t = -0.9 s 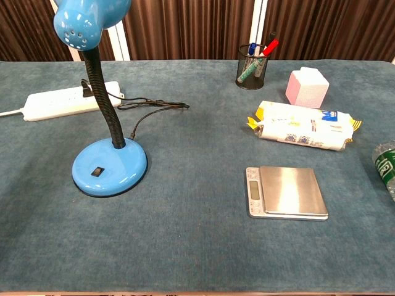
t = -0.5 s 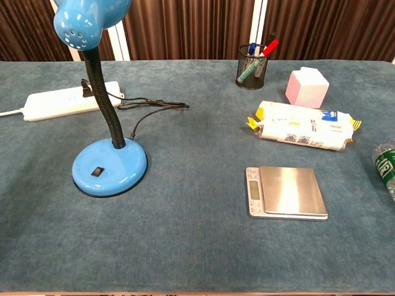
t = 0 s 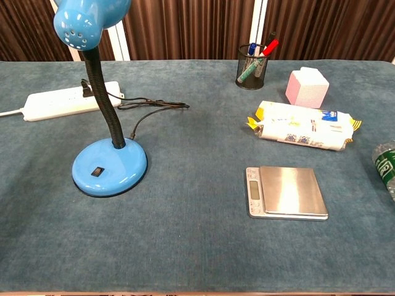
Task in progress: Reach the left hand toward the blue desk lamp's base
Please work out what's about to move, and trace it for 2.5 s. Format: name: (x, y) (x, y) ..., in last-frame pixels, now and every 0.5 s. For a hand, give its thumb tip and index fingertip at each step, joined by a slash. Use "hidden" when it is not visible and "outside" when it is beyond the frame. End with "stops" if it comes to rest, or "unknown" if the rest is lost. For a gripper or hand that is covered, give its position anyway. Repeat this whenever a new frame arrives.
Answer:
left robot hand: outside outside (15, 169)/(60, 136) (41, 186)/(81, 154) (60, 198)/(97, 168) (65, 200)/(101, 171)

